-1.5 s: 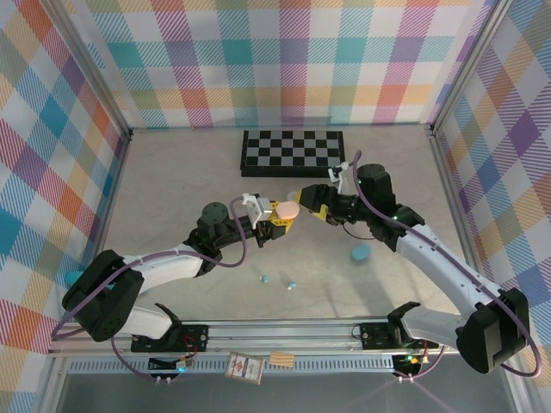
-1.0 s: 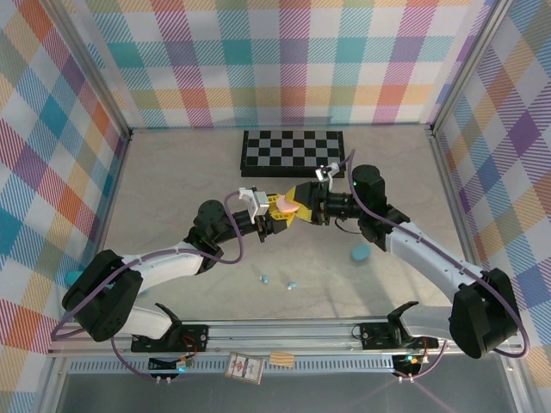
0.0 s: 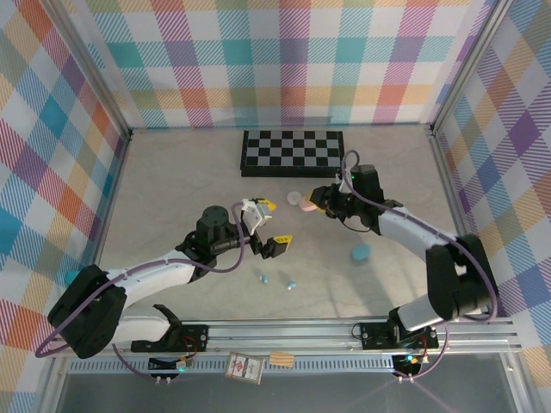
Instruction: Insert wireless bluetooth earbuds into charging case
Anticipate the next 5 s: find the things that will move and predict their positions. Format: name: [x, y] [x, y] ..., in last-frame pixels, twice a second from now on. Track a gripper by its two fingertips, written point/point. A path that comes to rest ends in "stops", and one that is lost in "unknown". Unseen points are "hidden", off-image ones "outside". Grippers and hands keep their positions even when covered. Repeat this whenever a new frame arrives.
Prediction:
light blue charging case: [361, 252] [361, 252] [361, 252] [361, 252] hidden [360, 252] [355, 250] hidden hidden hidden [300, 220]
robot's left gripper: [278, 207]/[292, 236] [275, 216]/[290, 244] [284, 220]/[298, 249] [295, 221]/[309, 251] [296, 220]/[309, 249] [296, 220]/[309, 249] [295, 221]/[308, 251] [293, 223]/[307, 252] [293, 224]/[307, 252] [290, 221]/[305, 249] [267, 207]/[283, 235]
robot's right gripper: [310, 196]/[314, 200] [315, 193]/[320, 196] [321, 189]/[339, 198] [363, 227]/[386, 240] [358, 250]/[379, 261] [354, 245]/[375, 256] [347, 237]/[367, 248] [345, 238]/[365, 246] [348, 245]/[362, 250] [346, 244]/[357, 247] [309, 227]/[317, 221]

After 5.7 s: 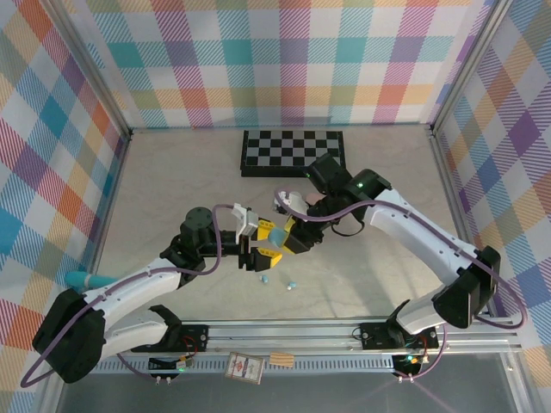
robot's left gripper: [281, 232]/[282, 254] [283, 238]/[282, 255] [284, 237]/[283, 254] [284, 241]/[283, 251] [284, 240]/[284, 250] [284, 238]/[284, 248] [284, 238]/[284, 248] [284, 238]/[284, 248] [284, 237]/[284, 247] [284, 235]/[284, 245] [284, 232]/[284, 242]
robot's right gripper: [284, 243]/[285, 233] [284, 248]/[284, 238] [288, 251]/[288, 240] [288, 250]/[288, 240] [290, 248]/[291, 234] [293, 242]/[296, 226] [297, 228]/[304, 210] [299, 220]/[308, 200] [297, 228]/[305, 203] [287, 238]/[293, 212] [287, 235]/[295, 210]

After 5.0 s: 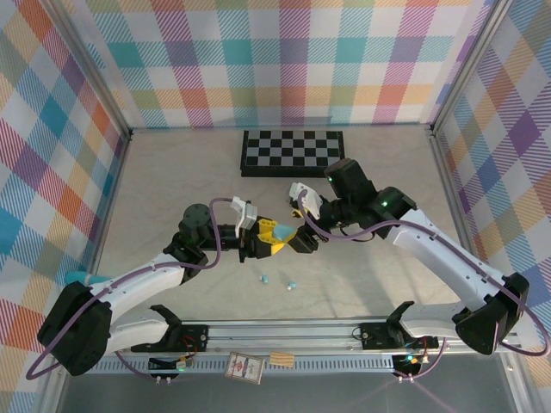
light blue charging case: [285, 233] [285, 232] [285, 230] [285, 229] [287, 227] [285, 222] [284, 223] [284, 224] [285, 224] [280, 222] [272, 213]
robot's left gripper: [284, 232]/[284, 242] [284, 231]/[284, 242] [284, 232]/[284, 242] [284, 232]/[284, 242] [284, 223]/[285, 246] [287, 221]/[288, 239] [287, 224]/[287, 239] [287, 227]/[287, 238] [287, 228]/[287, 238] [283, 226]/[284, 237] [274, 215]/[276, 226]
robot's right gripper: [287, 235]/[295, 210] [294, 223]/[302, 204] [294, 220]/[297, 210] [292, 220]/[292, 217] [293, 213]/[294, 211] [293, 210]/[293, 208] [290, 213]/[291, 211] [290, 214]/[290, 212] [287, 218]/[291, 207] [303, 212]/[315, 192] [316, 229]/[331, 226]

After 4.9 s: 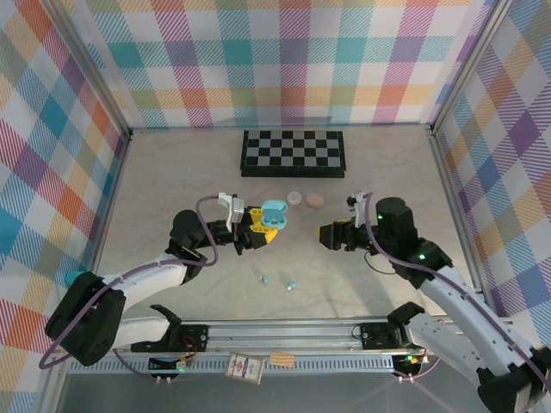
light blue charging case: [274, 214] [261, 201] [258, 200] stops
light blue earbud: [291, 285] [291, 285] [291, 285] [290, 285] [291, 285] [293, 287] [309, 276] [325, 266] [329, 264] stops
robot's left gripper: [276, 216]/[277, 227] [263, 204]/[266, 214] [260, 202]/[263, 212] stops
robot's right gripper: [319, 225]/[333, 220] [299, 267]/[313, 272] [284, 277]/[297, 284] [280, 273]/[292, 279] [283, 276]/[291, 278] [287, 279]/[293, 281] [303, 267]/[308, 268] [320, 260]/[330, 261] [322, 255]/[335, 254] [319, 251]/[334, 251] [320, 259]/[334, 259]

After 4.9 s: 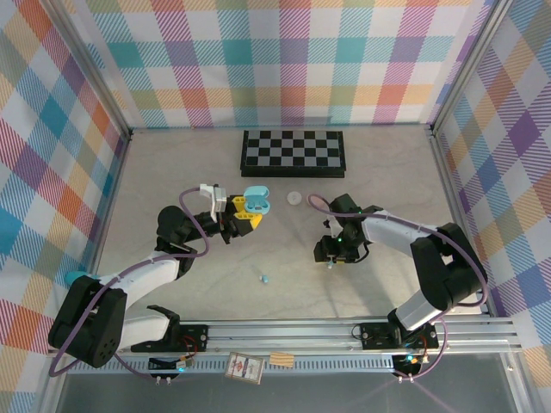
light blue charging case: [256, 200] [256, 200] [257, 200] [257, 200] [257, 200] [257, 200] [258, 201] [259, 203] [261, 208] stops
light blue earbud: [330, 264] [328, 265] [325, 266] [325, 265] [324, 264] [325, 263] hidden hidden hidden [267, 216] [267, 217]
robot's left gripper: [259, 202]/[261, 212] [259, 203]/[261, 213] [259, 203]/[261, 213] [259, 202]/[261, 213] [259, 203]/[262, 213] [260, 203]/[262, 213] [260, 203]/[262, 213] [261, 206]/[263, 216] [264, 211]/[266, 222] [266, 214]/[268, 225] [267, 215]/[269, 226]
robot's right gripper: [320, 259]/[334, 258] [321, 260]/[331, 260] [323, 262]/[329, 262] [323, 262]/[328, 262] [322, 261]/[329, 262] [322, 259]/[327, 260] [330, 243]/[335, 243] [315, 229]/[319, 227] [283, 215]/[286, 212] [271, 211]/[273, 207] [271, 209]/[274, 206]

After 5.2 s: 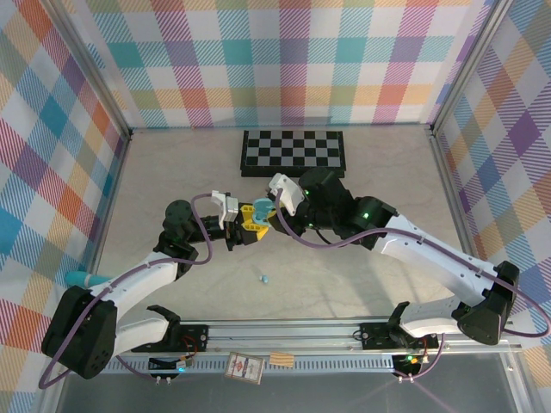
light blue charging case: [264, 212] [264, 210] [258, 199] [243, 183] [238, 181] [237, 180] stops
light blue earbud: [267, 218] [268, 216] [263, 206] [247, 188] [244, 186] [243, 185] stops
light blue earbud: [264, 279] [264, 279] [264, 279] [264, 279] hidden hidden hidden hidden [273, 269] stops
robot's left gripper: [267, 215]/[269, 226] [267, 213]/[268, 224] [260, 201]/[262, 211] [244, 187]/[248, 196] [241, 184]/[245, 193] [239, 183]/[243, 191] stops
robot's right gripper: [271, 211]/[274, 205] [276, 214]/[288, 198] [304, 232]/[318, 230] [273, 266]/[284, 265] [250, 281]/[260, 280] [257, 274]/[267, 273] [263, 267]/[276, 265] [267, 272]/[275, 271] [284, 259]/[293, 258] [271, 261]/[285, 262] [269, 265]/[277, 266]

